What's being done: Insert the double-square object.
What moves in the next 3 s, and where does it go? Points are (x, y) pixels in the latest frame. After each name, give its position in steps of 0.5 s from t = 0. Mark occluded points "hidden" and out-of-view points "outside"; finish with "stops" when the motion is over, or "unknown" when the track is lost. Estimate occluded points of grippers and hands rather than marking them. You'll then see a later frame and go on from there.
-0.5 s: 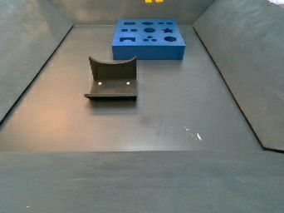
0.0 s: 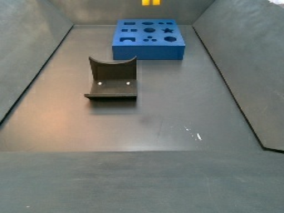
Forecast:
yellow double-square peg: (151, 2) (142, 4) (134, 7) (128, 9) (125, 12) (126, 13) (127, 13)

